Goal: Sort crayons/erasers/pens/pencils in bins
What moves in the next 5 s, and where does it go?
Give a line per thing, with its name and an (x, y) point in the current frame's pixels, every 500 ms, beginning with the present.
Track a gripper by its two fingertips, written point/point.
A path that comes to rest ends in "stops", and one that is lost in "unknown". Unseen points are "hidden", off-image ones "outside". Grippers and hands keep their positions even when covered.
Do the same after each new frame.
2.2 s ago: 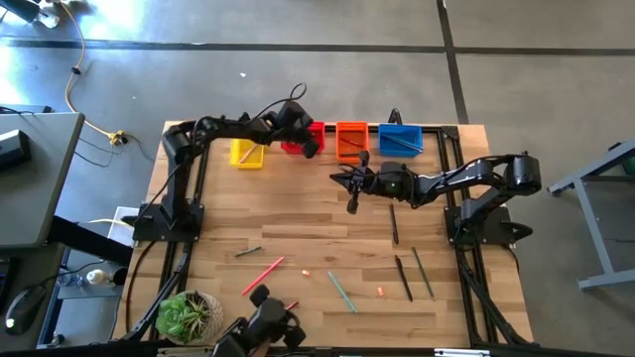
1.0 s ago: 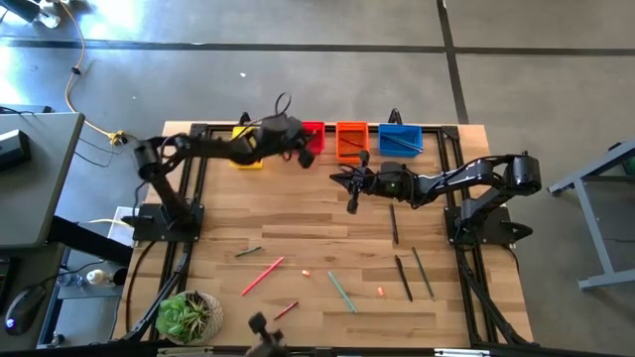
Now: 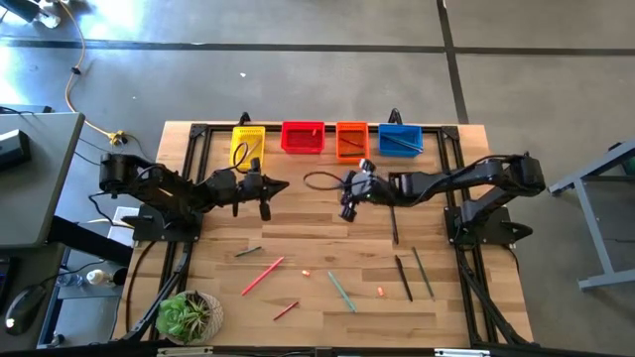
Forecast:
black pen: (404, 278) (404, 278) (404, 278) (404, 277) (404, 277) (404, 276) (362, 241) (329, 211) (325, 201) (320, 190) (320, 189)
robot's left gripper: (290, 184)/(290, 184) (290, 185)/(290, 185) (290, 184)/(290, 184) (290, 184)/(290, 184) (290, 184)/(290, 184) (290, 184)/(290, 184) (290, 183)/(290, 183) (293, 181)/(293, 181) (309, 184)/(309, 190) (318, 179)/(318, 190) (321, 184)/(321, 194)
robot's right gripper: (337, 188)/(337, 188) (368, 224)/(368, 224) (392, 255)/(399, 251) (398, 272)/(407, 269) (397, 276)/(403, 274) (399, 273)/(400, 273) (366, 243)/(367, 242) (324, 195)/(324, 194) (320, 182)/(320, 181) (319, 189)/(319, 187) (319, 191)/(319, 190)

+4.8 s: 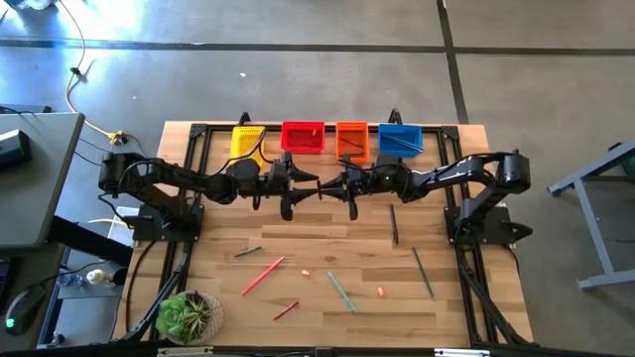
black pen: (319, 188) (320, 189) (319, 187) hidden hidden hidden hidden (251, 149) (248, 149) (246, 152) (247, 155)
robot's left gripper: (320, 180)/(320, 191) (325, 185)/(325, 193) (326, 186)/(326, 187) (320, 171)/(320, 173) (298, 154)/(299, 156) (276, 138)/(277, 139) (265, 132)/(266, 133) (261, 135)/(262, 136) (260, 138)/(261, 138) (252, 134)/(253, 135) (252, 138)/(254, 138)
robot's right gripper: (319, 190)/(319, 189) (319, 192)/(319, 191) (319, 191)/(319, 187) (319, 188)/(320, 176) (319, 185)/(320, 176) (320, 181)/(320, 181) stops

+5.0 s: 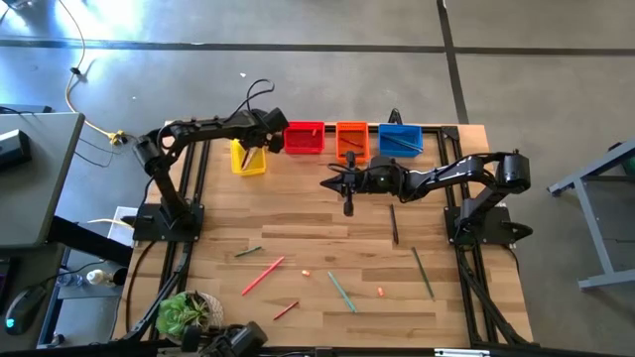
robot's left gripper: (252, 138)/(254, 138) (250, 133)/(256, 136) (266, 176)/(266, 176) (246, 178)/(246, 178) (245, 170)/(245, 170) (243, 169)/(243, 169) (247, 177)/(247, 177) (277, 196)/(277, 196) (275, 200)/(275, 200) stops
robot's right gripper: (321, 184)/(321, 184) (321, 184)/(321, 184) (321, 185)/(321, 185) (321, 185)/(321, 185) (321, 185)/(321, 185) (321, 185)/(321, 185) (322, 185)/(322, 185) (325, 186)/(325, 186) (355, 223)/(355, 223) (403, 259)/(409, 255) (417, 271)/(424, 269)

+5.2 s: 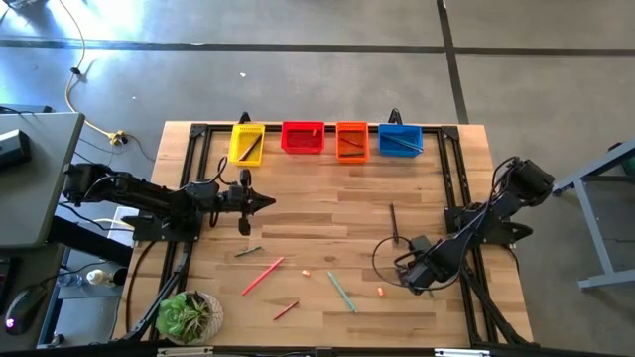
dark green pencil: (423, 273) (420, 273) (387, 240) (368, 187) (381, 138) (400, 141) stops
robot's left gripper: (276, 202)/(276, 202) (276, 202)/(276, 202) (276, 202)/(276, 202) (276, 202)/(276, 202) (276, 202)/(276, 202) (276, 202)/(276, 202) (276, 202)/(276, 202) (276, 202)/(276, 202) (279, 204)/(279, 204) (282, 225)/(282, 225) (240, 242)/(241, 242)
robot's right gripper: (415, 273)/(422, 271) (416, 271)/(417, 270) (388, 252)/(388, 252) (374, 185)/(374, 184) (394, 135)/(394, 134) (404, 137)/(404, 137) (399, 143)/(399, 143) (397, 146)/(400, 140) (382, 143)/(383, 142) (357, 167)/(358, 167) (358, 171)/(358, 171)

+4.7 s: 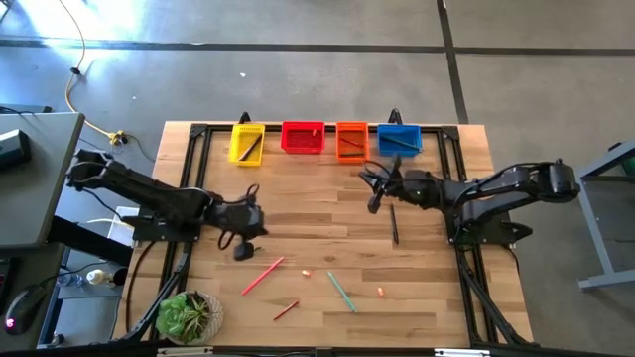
green crayon: (248, 251) (248, 251) hidden hidden hidden hidden (307, 194) (308, 193) (308, 192) (309, 187) (311, 179)
robot's left gripper: (268, 233)/(268, 233) (241, 249)/(242, 253) (244, 251)/(246, 256) (246, 251)/(246, 251) (274, 236)/(274, 236) (305, 206)/(305, 206) (307, 198)/(307, 198) (307, 196)/(307, 196) (309, 194)/(309, 195) (309, 192)/(309, 195) (304, 186)/(304, 195)
robot's right gripper: (358, 173)/(358, 173) (358, 172)/(358, 172) (358, 170)/(358, 170) (358, 168)/(358, 168) (355, 172)/(355, 172) (338, 177)/(338, 177) (312, 187)/(313, 180) (305, 193)/(305, 185) (304, 189)/(304, 185) (303, 185)/(303, 184) (314, 159)/(314, 158)

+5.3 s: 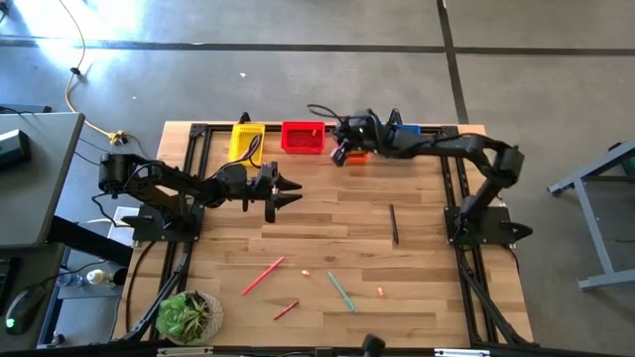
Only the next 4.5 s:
robot's left gripper: (302, 188)/(302, 196) (302, 189)/(302, 196) (302, 189)/(302, 196) (301, 187)/(302, 195) (301, 190)/(301, 198) (301, 203)/(301, 205) (298, 213)/(298, 213) (288, 224)/(288, 224) (281, 242)/(281, 242) (267, 253)/(268, 257)
robot's right gripper: (332, 137)/(332, 136) (343, 135)/(344, 134) (346, 135)/(347, 134) (349, 134)/(350, 132) (342, 152)/(342, 152) (348, 167)/(348, 167) stops

